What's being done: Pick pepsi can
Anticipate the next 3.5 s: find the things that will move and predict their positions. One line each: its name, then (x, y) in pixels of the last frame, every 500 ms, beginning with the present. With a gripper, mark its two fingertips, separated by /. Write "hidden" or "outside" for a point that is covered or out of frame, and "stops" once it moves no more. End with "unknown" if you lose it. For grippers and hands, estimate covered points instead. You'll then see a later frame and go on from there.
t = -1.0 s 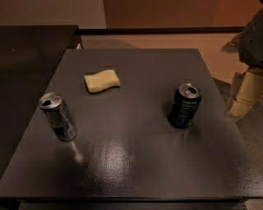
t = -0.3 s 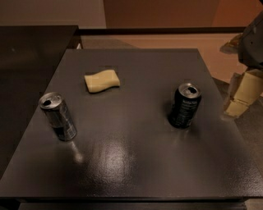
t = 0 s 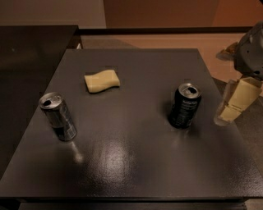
dark Pepsi can: (185, 106) (185, 106) (185, 106) (185, 106) (184, 106) (182, 103) (175, 89) (170, 78)
robot gripper: (219, 122)/(217, 56) (207, 128)/(207, 66) (196, 130)/(199, 71) (188, 130)/(190, 78) (182, 122)/(185, 85) (178, 112)/(182, 87) (171, 98)/(175, 70) (165, 87)/(169, 57)

